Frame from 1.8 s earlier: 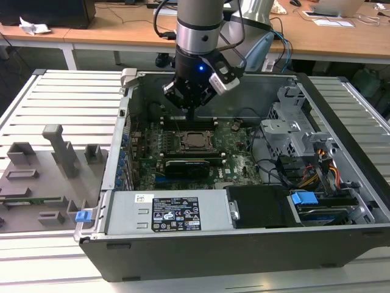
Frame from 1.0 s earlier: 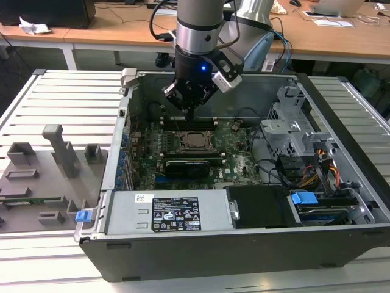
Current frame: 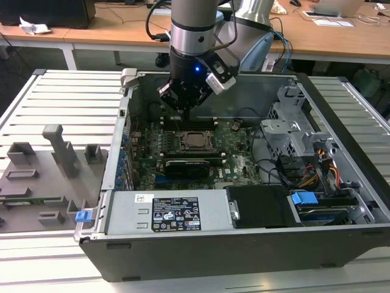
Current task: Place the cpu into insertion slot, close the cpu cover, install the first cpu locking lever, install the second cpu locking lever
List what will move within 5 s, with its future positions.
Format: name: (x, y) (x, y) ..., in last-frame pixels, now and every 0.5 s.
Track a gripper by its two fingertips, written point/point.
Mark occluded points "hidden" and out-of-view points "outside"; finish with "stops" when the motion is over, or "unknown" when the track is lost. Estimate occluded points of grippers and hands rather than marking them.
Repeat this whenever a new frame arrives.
gripper: (185, 121)/(185, 121) (185, 121)/(185, 121) (184, 121)/(184, 121) (181, 121)/(181, 121) (175, 121)/(175, 121) (172, 122)/(172, 122) (171, 121)/(170, 121) (169, 121)/(169, 121) (169, 119)/(169, 119) (170, 119)/(170, 119) (174, 119)/(174, 119)

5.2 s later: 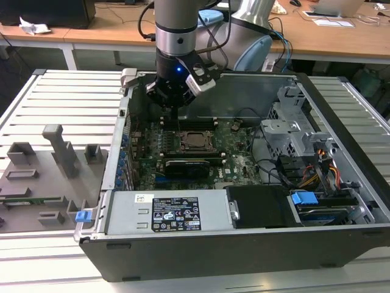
metal cpu locking lever: (179, 124) (179, 124) (180, 123) (181, 123) (181, 123) (191, 126) stops
gripper: (175, 119)/(175, 119) (177, 119)/(177, 119) (178, 119)/(178, 119) (179, 119)/(179, 119) (180, 120)/(180, 120) (185, 120)/(185, 120) (187, 121)/(186, 121) (187, 119)/(186, 119) (190, 121)/(190, 121) (192, 122)/(192, 122) (193, 123)/(193, 123)

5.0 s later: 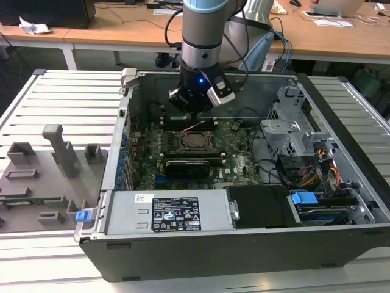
gripper: (193, 123)/(193, 123) (194, 123)/(194, 123) (196, 123)/(195, 123) (197, 124)/(197, 124) (198, 124)/(198, 124) (200, 126)/(199, 126) (201, 127)/(201, 127) (201, 128)/(201, 128) stops

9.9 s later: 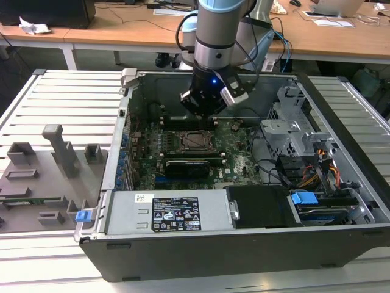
gripper: (203, 126)/(203, 126) (204, 127)/(203, 127) (204, 129)/(204, 129) (204, 130)/(204, 130) (204, 129)/(204, 129) (205, 130)/(204, 130) (205, 133)/(205, 133) (205, 134)/(205, 134) (204, 135)/(204, 135) (204, 140)/(204, 140) (205, 142)/(204, 142)

